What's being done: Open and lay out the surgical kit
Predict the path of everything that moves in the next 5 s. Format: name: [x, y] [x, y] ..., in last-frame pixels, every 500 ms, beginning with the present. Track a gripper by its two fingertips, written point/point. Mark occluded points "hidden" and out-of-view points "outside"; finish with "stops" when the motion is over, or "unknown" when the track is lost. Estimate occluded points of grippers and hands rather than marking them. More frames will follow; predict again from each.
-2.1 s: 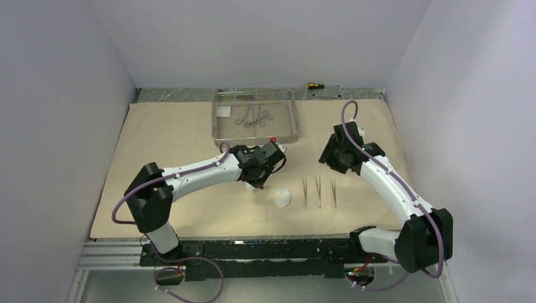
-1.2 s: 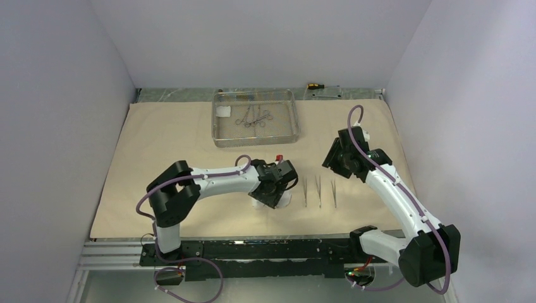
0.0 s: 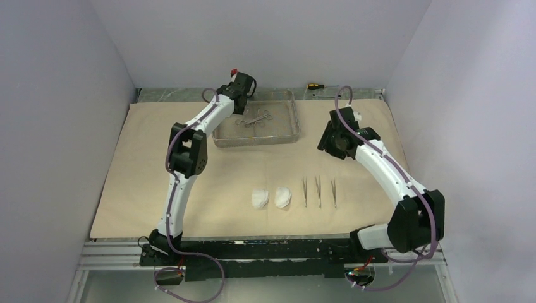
square white gauze pad: hidden [224, 111] [224, 111] [224, 111] [225, 119] [227, 146] [231, 191] [234, 205] stops
robot's left gripper: [223, 109]/[234, 111] [222, 108]/[231, 109] [225, 109]/[230, 109] [228, 107]/[228, 107] [232, 86]/[232, 86] [239, 147]/[239, 147] [238, 187]/[238, 187] [240, 201]/[243, 202] [242, 173]/[259, 177] [223, 123]/[244, 124] [244, 112]/[253, 114]
robot's right gripper: [321, 148]/[332, 153] [319, 147]/[330, 152] [319, 148]/[330, 152] [319, 148]/[329, 152] [318, 147]/[328, 151] [319, 153]/[328, 157] [321, 159]/[330, 164] [322, 161]/[332, 165] [323, 160]/[333, 164] [315, 142]/[325, 146] [316, 142]/[326, 145]

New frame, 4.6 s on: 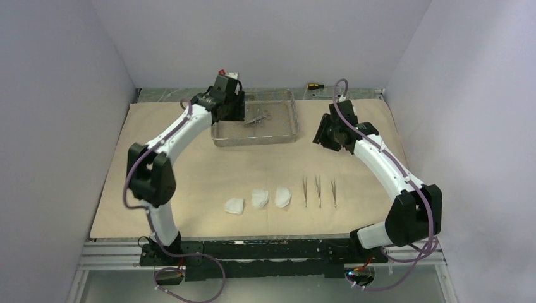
steel surgical scissors: [259, 119] [259, 119] [258, 119] [257, 118] [256, 117] [261, 113] [267, 107] [272, 102] [276, 98] [282, 85] [284, 82]
robot's left gripper: [227, 116]/[242, 117] [247, 115]/[256, 117] [250, 117]/[257, 121] [256, 121]/[256, 121] [256, 121]/[256, 121] [259, 113]/[259, 113] [264, 112]/[264, 112] [270, 116]/[270, 116] [261, 108]/[276, 112] [274, 97]/[284, 93] [278, 96]/[281, 95]
robot's right gripper: [315, 141]/[324, 144] [316, 142]/[326, 145] [315, 140]/[325, 143] [315, 139]/[325, 142] [314, 137]/[324, 140] [297, 123]/[311, 129] [282, 100]/[295, 110] [275, 98]/[282, 105] [282, 99]/[282, 99] [293, 76]/[293, 76] [294, 74]/[294, 74]

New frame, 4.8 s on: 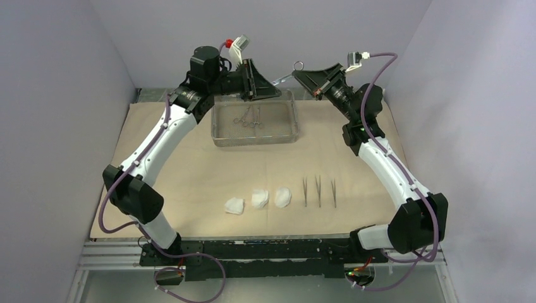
steel surgical scissors: [285, 79] [282, 86] [279, 94] [277, 101] [276, 106] [277, 102] [281, 87] [278, 80] [257, 109] [234, 144] [211, 177]
robot's left gripper: [279, 94]/[281, 93] [278, 97]/[278, 97] [268, 104]/[268, 104] [264, 115]/[264, 115] [263, 120]/[263, 120] [263, 111]/[266, 115] [261, 93]/[270, 84] [263, 74]/[270, 59] [269, 72]/[270, 67] [260, 88]/[260, 88] [212, 172]/[212, 172]
robot's right gripper: [294, 72]/[294, 72] [295, 76]/[295, 76] [289, 85]/[294, 90] [286, 95]/[290, 89] [286, 99]/[287, 97] [288, 94]/[288, 94] [294, 81]/[295, 81] [286, 77]/[286, 77] [278, 78]/[278, 78] [265, 91]/[284, 84] [274, 112]/[294, 108]

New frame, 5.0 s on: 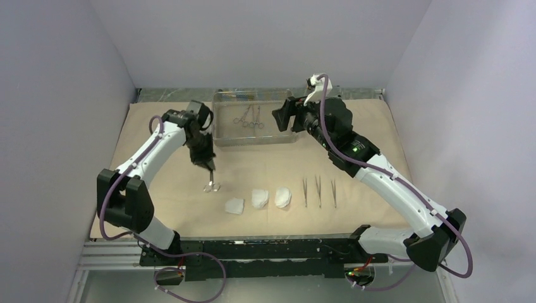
steel surgical scissors: [211, 177] [208, 186] [205, 195] stops
ring-handled steel forceps: [245, 116] [245, 116] [245, 116] [245, 116] [245, 116] [245, 116] [245, 116] [245, 116] [244, 121] [243, 125] [242, 128]
ring-handled steel forceps: [256, 118] [256, 118] [256, 118] [256, 118] [256, 118] [256, 118] [256, 118] [256, 118] [261, 118] [266, 118] [269, 118]
robot's left gripper: [213, 169]/[214, 169] [206, 189]/[206, 189] [206, 190]/[207, 190] [200, 189]/[210, 189] [221, 120]/[235, 121] [240, 120]/[248, 121] [241, 111]/[247, 113] [245, 115]/[246, 116] [241, 124]/[242, 124] [243, 129]/[243, 129] [234, 121]/[238, 120]
robot's right gripper: [274, 111]/[293, 106] [279, 115]/[298, 112] [283, 114]/[302, 112] [284, 114]/[304, 112] [284, 115]/[304, 113] [285, 123]/[303, 123] [284, 125]/[301, 125] [284, 125]/[299, 125] [283, 125]/[298, 126] [280, 129]/[295, 130] [268, 122]/[280, 123]

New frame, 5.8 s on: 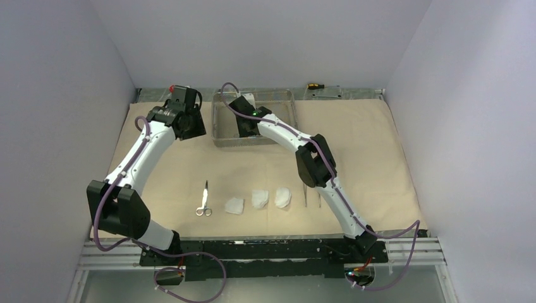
robot's left gripper: [192, 136]/[202, 133] [192, 137]/[201, 134] [192, 139]/[201, 136] [194, 139]/[202, 137] [202, 137]/[213, 134] [212, 118]/[232, 110] [210, 128]/[229, 120] [206, 138]/[225, 131] [206, 138]/[226, 130] [214, 133]/[231, 126] [219, 128]/[236, 121]
robot's right gripper: [245, 134]/[253, 133] [243, 134]/[251, 131] [249, 130]/[249, 130] [255, 129]/[255, 129] [258, 114]/[258, 114] [256, 110]/[256, 110] [257, 127]/[262, 126] [255, 129]/[261, 126] [256, 131]/[259, 130] [257, 130]/[258, 130] [261, 119]/[262, 118]

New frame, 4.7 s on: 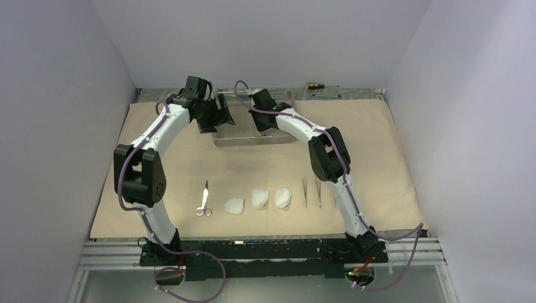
ring-handled steel forceps: [261, 126] [264, 118] [261, 116] [253, 119] [249, 121] [241, 125] [233, 125] [232, 125] [224, 134] [198, 166] [186, 187]
robot's left gripper: [217, 130]/[234, 124] [221, 126]/[238, 118] [229, 113]/[245, 103] [238, 113]/[251, 102] [247, 111]/[248, 111] [241, 116]/[241, 116] [239, 107]/[239, 107] [239, 107]/[239, 107] [208, 114]/[226, 108] [142, 149]/[168, 134] [130, 169]/[157, 152]
robot's right gripper: [260, 128]/[261, 128] [261, 112]/[263, 112] [259, 108]/[260, 108] [251, 115]/[253, 115] [245, 117]/[247, 116] [244, 127]/[255, 125] [243, 130]/[251, 127] [236, 134]/[237, 134] [232, 135]/[232, 135] [194, 184]/[195, 184] [184, 200]/[184, 200]

